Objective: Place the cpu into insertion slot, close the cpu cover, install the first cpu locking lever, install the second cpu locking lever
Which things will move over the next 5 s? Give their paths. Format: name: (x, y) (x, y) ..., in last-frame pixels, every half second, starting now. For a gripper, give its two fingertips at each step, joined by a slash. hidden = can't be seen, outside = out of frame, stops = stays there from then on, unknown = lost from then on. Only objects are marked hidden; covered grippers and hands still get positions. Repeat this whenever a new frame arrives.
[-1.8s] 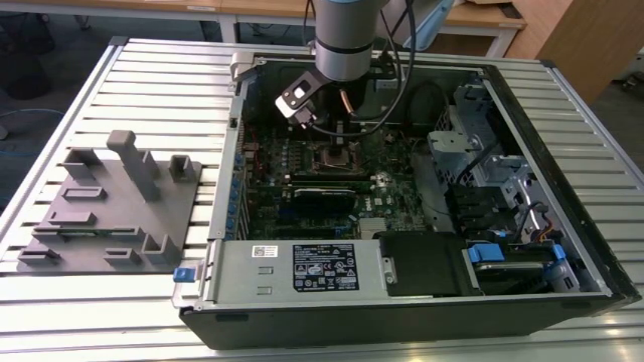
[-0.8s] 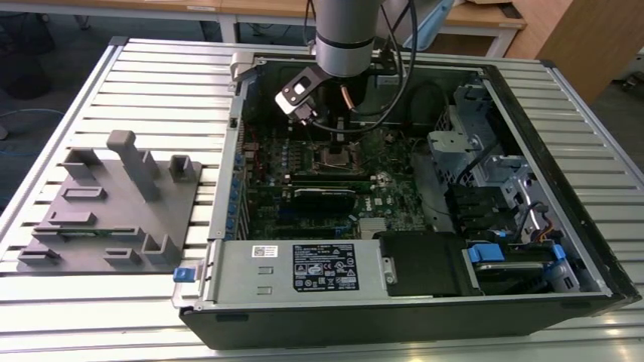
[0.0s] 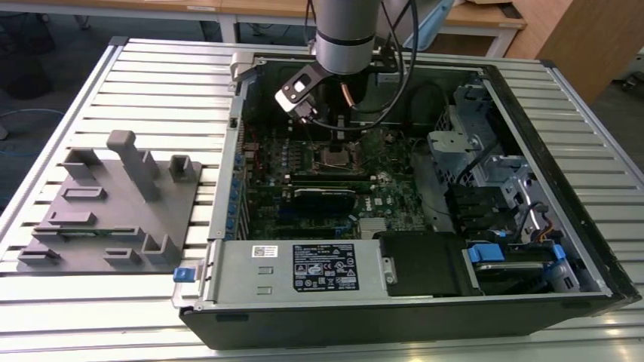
gripper: (336, 156)/(336, 156) (336, 154)/(336, 154) (337, 152)/(337, 152) (337, 148)/(337, 148) (338, 146)/(337, 146) (338, 144)/(338, 144) stops

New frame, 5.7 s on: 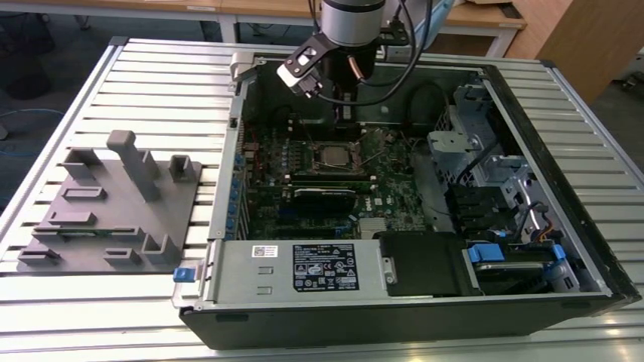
gripper: (340, 141)/(340, 141) (342, 141)/(342, 141) (344, 141)/(344, 141) (345, 141)/(345, 141) (347, 141)/(347, 141) (349, 141)/(349, 141) (351, 141)/(351, 141) stops

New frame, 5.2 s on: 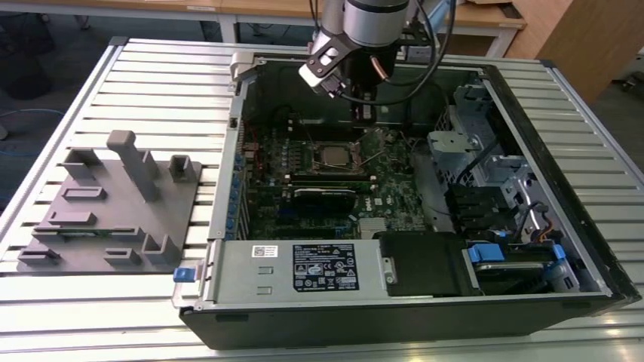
gripper: (356, 141)/(356, 141) (360, 141)/(360, 141) (364, 141)/(364, 141) (369, 141)/(369, 141) (374, 141)/(374, 141) (379, 141)/(379, 141) (384, 141)/(384, 141) (388, 141)/(388, 141) (392, 141)/(392, 141) stops

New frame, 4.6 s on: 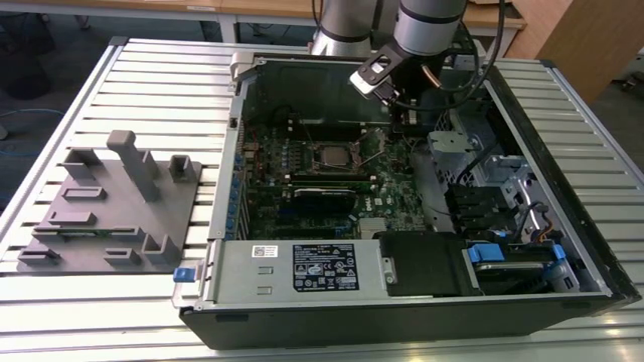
metal CPU socket cover: (368, 147) (368, 147) (368, 147) (367, 146) (364, 145) (359, 144) (355, 144) (351, 145) (345, 149) (339, 153) (334, 156)
gripper: (393, 143)/(392, 143) (392, 146)/(392, 146) (391, 146)/(391, 146) (388, 146)/(388, 146) (381, 146)/(381, 146) (374, 146)/(374, 146) (367, 146)/(367, 146) (362, 146)/(362, 146) (360, 146)/(360, 146) stops

